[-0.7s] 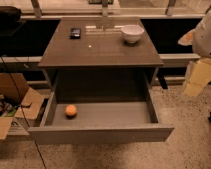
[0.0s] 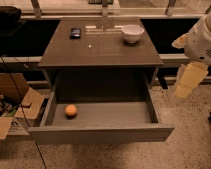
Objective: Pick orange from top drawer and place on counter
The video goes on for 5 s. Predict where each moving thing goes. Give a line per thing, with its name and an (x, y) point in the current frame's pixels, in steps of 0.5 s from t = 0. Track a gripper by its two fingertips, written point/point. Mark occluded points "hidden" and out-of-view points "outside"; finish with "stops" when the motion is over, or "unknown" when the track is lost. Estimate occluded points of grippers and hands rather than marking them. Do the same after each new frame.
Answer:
robot gripper: (176, 99)/(173, 45) (156, 102)/(157, 52) (135, 104)/(140, 59) (118, 107)/(126, 65) (104, 108)/(115, 70) (91, 112)/(102, 77) (81, 114)/(92, 83) (73, 116)/(85, 87) (67, 119)/(80, 92) (64, 118)/(73, 99) (64, 115)/(68, 105)

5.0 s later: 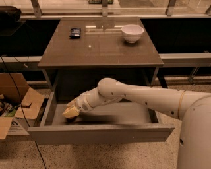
orange: (71, 112) (75, 112) (78, 112) (87, 99) (96, 77) (99, 54) (99, 44) (100, 42) (102, 47) (102, 47) (104, 46)
robot gripper: (64, 115)/(68, 105) (68, 115)/(71, 105) (71, 114)/(74, 105) (79, 100)/(82, 91) (87, 78)/(90, 68) (90, 54)/(92, 45) (90, 43)/(93, 35) (92, 40)/(95, 33) (94, 45)/(97, 39) (94, 45)/(97, 39) (95, 46)/(99, 38)

